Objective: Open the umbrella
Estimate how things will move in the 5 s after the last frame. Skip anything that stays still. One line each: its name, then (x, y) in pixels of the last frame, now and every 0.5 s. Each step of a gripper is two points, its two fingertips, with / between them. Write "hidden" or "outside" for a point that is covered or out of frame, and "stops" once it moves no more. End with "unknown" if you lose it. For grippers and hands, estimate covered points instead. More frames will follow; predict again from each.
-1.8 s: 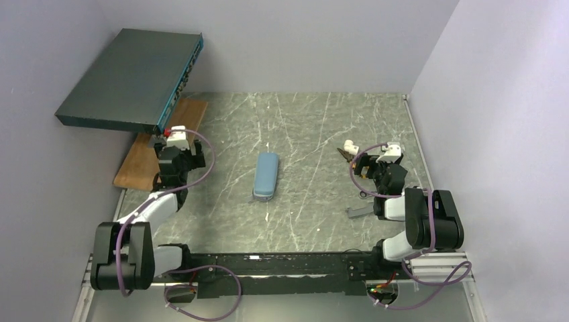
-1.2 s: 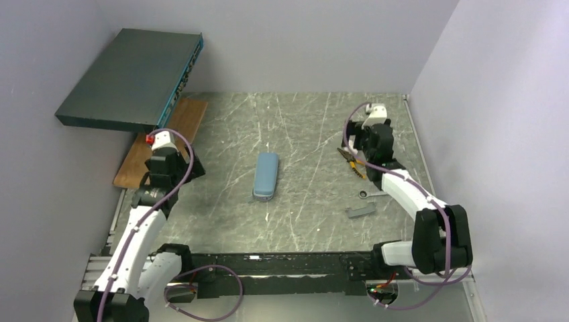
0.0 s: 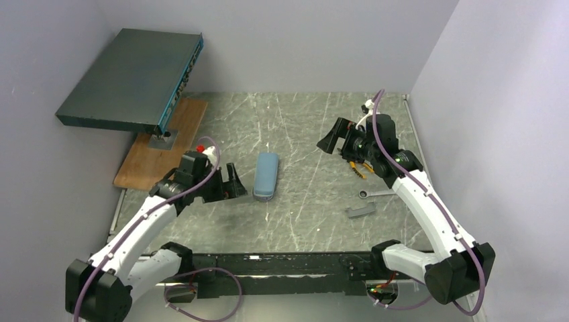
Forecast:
light blue zippered umbrella case: (266, 175) (266, 175) (268, 175) (276, 174) (285, 155) (298, 128) (308, 114) (312, 116) (313, 117) (311, 121) (310, 122)
robot's left gripper: (224, 196)/(246, 192) (240, 184)/(262, 183) (245, 184)/(266, 183) (262, 187)/(280, 188) (266, 182)/(278, 183) (292, 143)/(302, 142) (302, 135)/(307, 132) (302, 136)/(305, 134) (306, 137)/(309, 135) (305, 135)/(312, 132) (301, 128)/(306, 126)
robot's right gripper: (319, 144)/(340, 151) (320, 160)/(341, 167) (329, 171)/(352, 177) (330, 174)/(354, 180) (329, 172)/(352, 178) (330, 121)/(348, 128) (326, 102)/(338, 109) (320, 100)/(327, 108) (319, 98)/(321, 102) (317, 103)/(319, 107) (316, 104)/(318, 108)

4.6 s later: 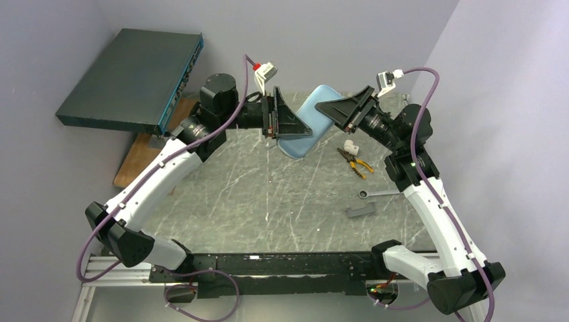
light blue zippered umbrella case: (310, 122) (309, 122) (307, 124) (289, 117) (266, 109) (254, 119) (242, 134) (247, 131) (251, 125) stops
robot's left gripper: (304, 133)/(311, 130) (301, 128)/(306, 126) (303, 130)/(304, 130) (284, 128)/(288, 125) (262, 114)/(267, 108) (249, 121)/(256, 115) (234, 143)/(243, 139) (240, 136)/(248, 132) (245, 132)/(252, 127) stops
robot's right gripper: (317, 104)/(319, 107) (316, 104)/(318, 108) (313, 104)/(315, 110) (312, 129)/(326, 133) (318, 152)/(336, 140) (275, 178)/(290, 151) (255, 170)/(272, 151) (257, 177)/(270, 155) (251, 169)/(264, 148) (254, 168)/(264, 151) (256, 160)/(262, 150)

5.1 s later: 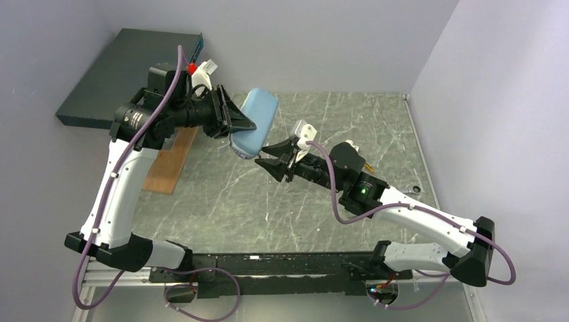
light blue zippered umbrella case: (254, 124) (254, 124) (255, 124) (255, 125) (255, 125) (266, 136) (273, 142) (276, 147) (277, 151) (277, 155) (276, 160)
robot's left gripper: (248, 130)/(254, 125) (248, 130)/(255, 126) (249, 130)/(255, 126) (249, 130)/(255, 126) (249, 132)/(256, 128) (258, 142)/(265, 139) (266, 147)/(273, 145) (267, 151)/(274, 150) (267, 155)/(273, 155) (268, 158)/(274, 158) (267, 165)/(272, 165)
robot's right gripper: (255, 159)/(261, 149) (255, 159)/(260, 151) (255, 158)/(257, 154) (256, 156)/(257, 155) (258, 156)/(258, 156) (268, 161)/(268, 161) (279, 160)/(280, 160) (286, 159)/(286, 159) (295, 157)/(295, 157) (304, 154)/(305, 154) (307, 150)/(307, 150)

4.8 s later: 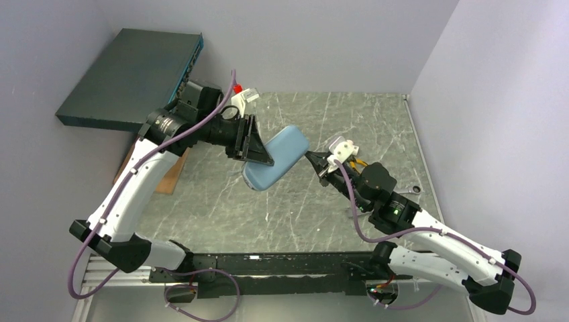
light blue zippered umbrella case: (276, 158) (276, 165) (278, 168) (281, 176) (283, 178) (283, 181) (282, 180) (270, 161) (276, 175) (283, 191) (279, 195)
robot's left gripper: (267, 162)/(272, 162) (267, 168)/(273, 169) (269, 173)/(275, 175) (273, 181)/(279, 182) (276, 187)/(281, 189) (273, 187)/(279, 190) (270, 188)/(277, 191) (260, 163)/(268, 163) (272, 179)/(278, 177) (276, 197)/(282, 196) (259, 183)/(280, 184)
robot's right gripper: (306, 151)/(307, 151) (307, 150)/(307, 150) (307, 149)/(308, 149) (310, 148)/(310, 148) (302, 142)/(302, 142) (304, 145)/(304, 145) (303, 154)/(326, 129) (316, 132)/(344, 129) (315, 144)/(340, 150) (321, 154)/(346, 161) (320, 155)/(345, 161)

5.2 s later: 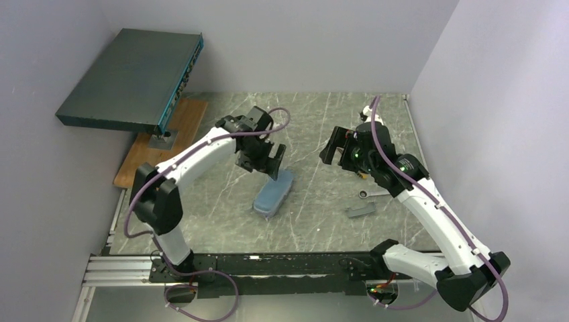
light blue zippered umbrella case: (274, 193) (272, 193) (271, 192) (269, 189) (273, 187) (281, 184) (284, 189) (285, 188) (285, 180) (282, 164) (282, 138)
folded lavender and black umbrella: hidden hidden hidden (271, 192) (274, 191) (282, 188) (285, 193) (287, 198) (289, 200) (287, 200) (280, 198)
robot's left gripper: (253, 172)/(276, 179) (257, 189)/(279, 202) (258, 189)/(277, 202) (260, 187)/(269, 193) (265, 184)/(266, 184) (272, 181)/(273, 181) (274, 187)/(274, 187) (274, 191)/(274, 191) (283, 180)/(283, 180) (272, 166)/(272, 166) (272, 135)/(272, 135)
robot's right gripper: (322, 154)/(348, 161) (329, 156)/(355, 164) (341, 163)/(367, 173) (345, 163)/(372, 173) (341, 161)/(368, 170) (309, 160)/(314, 162) (295, 170)/(296, 171) (293, 179)/(294, 180) (297, 191)/(298, 191) (303, 186)/(303, 186) (314, 172)/(325, 175)

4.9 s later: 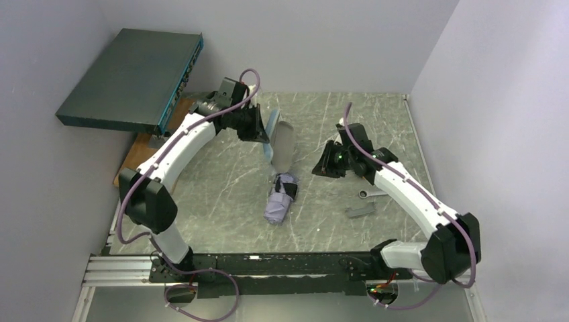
light blue zippered umbrella case: (279, 143) (290, 120) (265, 137) (271, 137) stops
folded lavender and black umbrella: (280, 198) (278, 198) (278, 198) (278, 198) (278, 198) (278, 198) (278, 198) (280, 199) (287, 203) (289, 214) (289, 214)
robot's left gripper: (268, 141)/(268, 141) (274, 118)/(278, 115) (256, 142)/(265, 124) (248, 146)/(265, 137) (257, 180)/(277, 180) (257, 197)/(275, 201) (261, 210)/(264, 211) (274, 216)/(278, 216) (268, 217)/(271, 218) (275, 194)/(279, 194) (261, 191)/(283, 193)
robot's right gripper: (313, 171)/(316, 172) (316, 175)/(337, 181) (317, 175)/(338, 181) (316, 175)/(338, 181) (317, 178)/(339, 184) (318, 180)/(336, 187) (289, 164)/(292, 165) (270, 176)/(272, 176) (293, 187)/(294, 188) (301, 215)/(302, 215) (300, 206)/(312, 208)

